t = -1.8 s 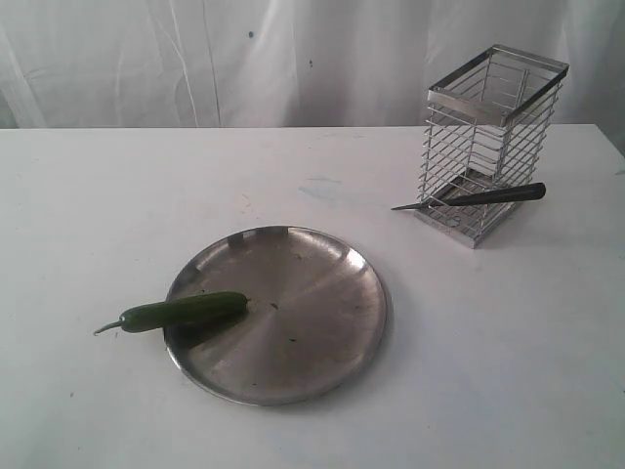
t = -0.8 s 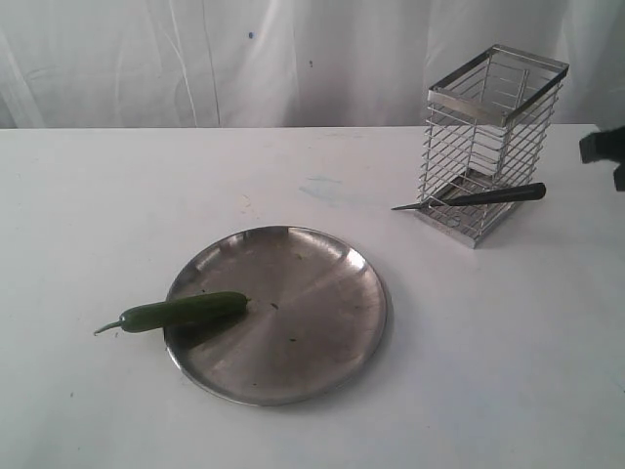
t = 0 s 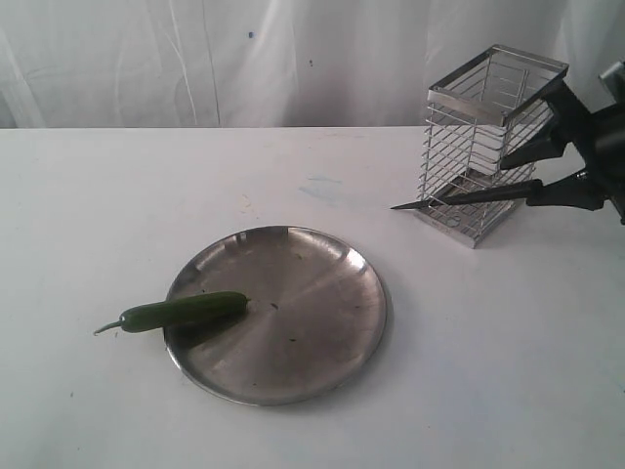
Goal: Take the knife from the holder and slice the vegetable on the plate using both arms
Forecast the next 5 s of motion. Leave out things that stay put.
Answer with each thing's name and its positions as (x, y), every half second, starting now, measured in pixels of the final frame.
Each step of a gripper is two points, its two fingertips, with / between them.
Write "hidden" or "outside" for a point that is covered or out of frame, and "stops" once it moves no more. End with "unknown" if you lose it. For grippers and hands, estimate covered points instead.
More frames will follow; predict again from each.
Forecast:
black knife: (472, 197) (472, 199) (491, 195) (512, 200) (525, 217) (528, 224) (537, 206) (545, 193) (547, 157) (526, 96) (478, 116)
wire knife holder: (488, 147) (488, 147) (497, 146) (510, 151) (532, 160) (541, 162) (542, 154) (549, 156) (545, 156) (540, 152) (540, 152)
robot's right gripper: (491, 166)/(514, 202) (496, 192)/(510, 212) (506, 178)/(517, 192) (553, 174)/(568, 185) (575, 206)/(598, 219) (583, 215)/(611, 228) (580, 198)/(604, 209) (578, 160)/(594, 167) (564, 129)/(580, 132) (599, 34)/(615, 37) (510, 53)/(518, 66)

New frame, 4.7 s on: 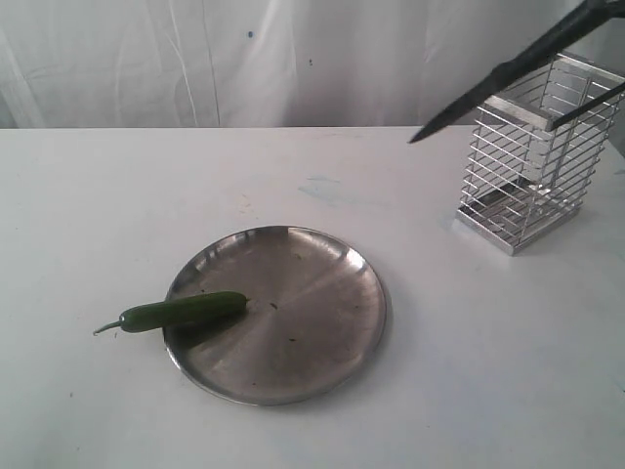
black knife: (512, 71) (456, 145) (401, 219) (374, 268) (391, 280) (402, 291) (389, 299) (375, 308) stops
robot's right gripper: outside/(597, 5) (492, 110)/(497, 123) (456, 219)/(461, 224) (420, 240)/(427, 237) (432, 246)/(439, 255) (448, 264)/(456, 276) (428, 270)/(436, 284) (438, 285)/(460, 302) (384, 269)/(406, 266) (367, 267)/(387, 230) (418, 215)/(419, 213)

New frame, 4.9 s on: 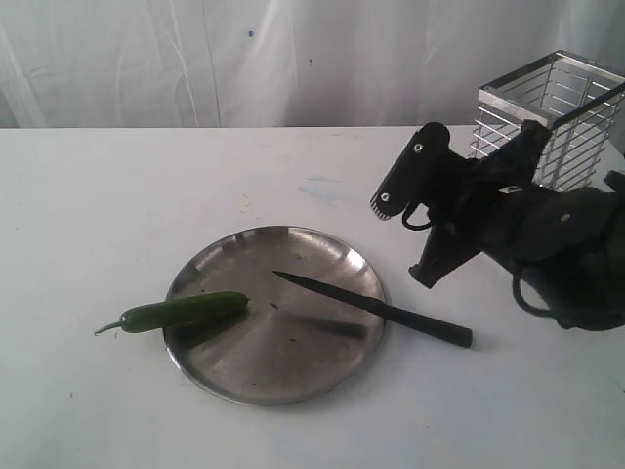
robot's right gripper: (425, 206)/(437, 190) (405, 212)/(405, 212) (343, 250)/(344, 250) (370, 289)/(370, 289) (361, 237)/(361, 237) (364, 279)/(364, 279) (362, 284)/(362, 284) (463, 271)/(464, 269) (411, 352)/(437, 307) (406, 365)/(429, 321) (398, 344)/(420, 304)

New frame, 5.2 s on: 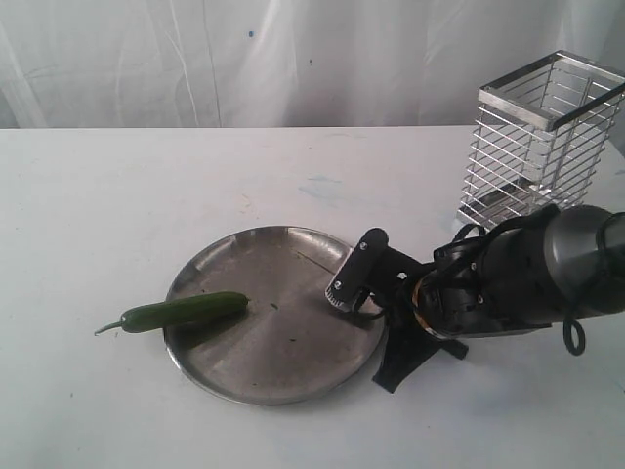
black knife: (383, 304) (372, 306) (361, 308) (351, 311) (346, 300) (341, 289) (351, 283) (362, 278) (392, 275) (406, 284) (396, 289)
green cucumber: (181, 311) (181, 311) (181, 311) (181, 311) (181, 311) (181, 311) (181, 311) (181, 311) (181, 311) (189, 309) (208, 307)
robot's left gripper: outside outside outside outside outside outside (69, 197)/(73, 199) (140, 293)/(142, 300) (154, 276)/(163, 327) (165, 299)/(172, 329) (215, 277)/(227, 302)
robot's right gripper: (403, 332)/(410, 319) (417, 293)/(427, 281) (382, 308)/(394, 298) (354, 350)/(365, 342) (346, 350)/(357, 343) (339, 323)/(350, 317) (345, 312)/(356, 306) (359, 309)/(371, 303) (382, 306)/(395, 300) (403, 316)/(416, 310) (398, 305)/(410, 299)

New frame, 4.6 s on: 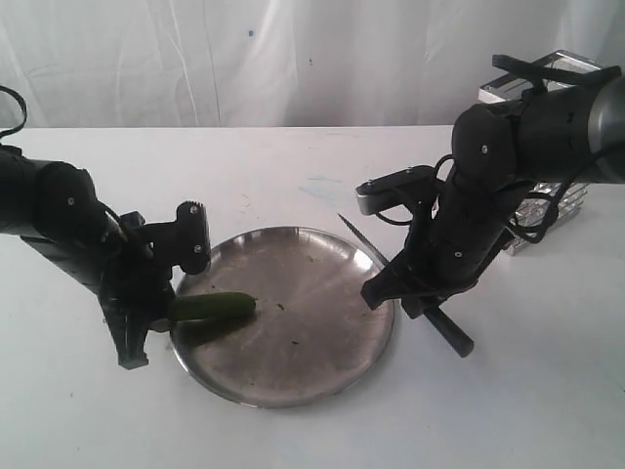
black knife: (406, 285) (393, 290) (380, 294) (366, 299) (356, 314) (351, 315) (345, 321) (344, 330) (342, 335) (335, 331) (335, 331)
green cucumber: (192, 308) (212, 307) (231, 306) (250, 306) stops
robot's left gripper: (168, 294)/(175, 323) (220, 294)/(232, 319) (234, 271)/(252, 303) (257, 210)/(260, 212) (284, 221)/(286, 221) (292, 225)/(294, 224) (310, 216)/(312, 214) (302, 231)/(304, 230) (300, 221)/(301, 223) (305, 233)/(306, 234) (301, 245)/(302, 247)
robot's right gripper: (403, 316)/(416, 310) (399, 305)/(411, 299) (406, 325)/(419, 319) (365, 329)/(379, 322) (351, 347)/(366, 342) (347, 348)/(362, 344) (335, 354)/(350, 351) (334, 359)/(349, 355) (334, 370)/(349, 367) (326, 362)/(341, 359) (326, 361)/(341, 359)

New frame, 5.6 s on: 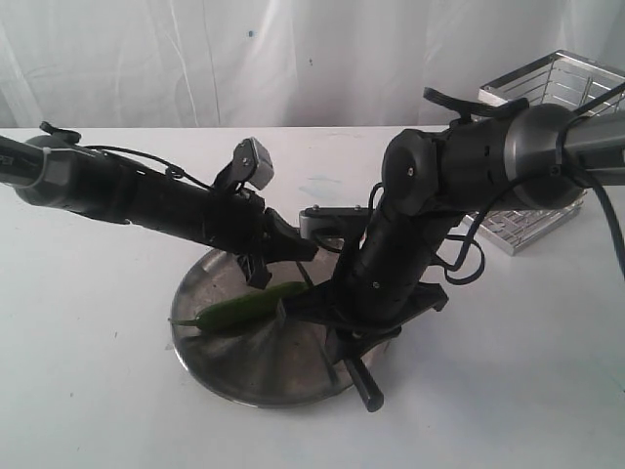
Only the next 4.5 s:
black knife: (335, 331) (336, 328) (332, 341) (333, 343) (334, 345) (338, 347) (353, 364) (362, 376) (365, 383) (362, 388)
green cucumber: (250, 306) (247, 309) (245, 313) (246, 314) (247, 315) (251, 315) (259, 325) (260, 329) stops
robot's left gripper: (311, 248)/(312, 250) (310, 269)/(312, 271) (302, 278)/(303, 279) (300, 274)/(301, 275) (298, 270)/(299, 271) (297, 277)/(299, 278) (293, 287)/(294, 288) (285, 213)/(287, 214) (288, 235)/(290, 236) (297, 245)/(298, 246)
robot's right gripper: (326, 361)/(341, 359) (326, 362)/(341, 359) (327, 373)/(342, 370) (328, 378)/(342, 375) (328, 378)/(343, 375) (328, 378)/(343, 375) (360, 417)/(375, 412) (357, 408)/(372, 403) (360, 426)/(376, 421) (363, 435)/(379, 430)

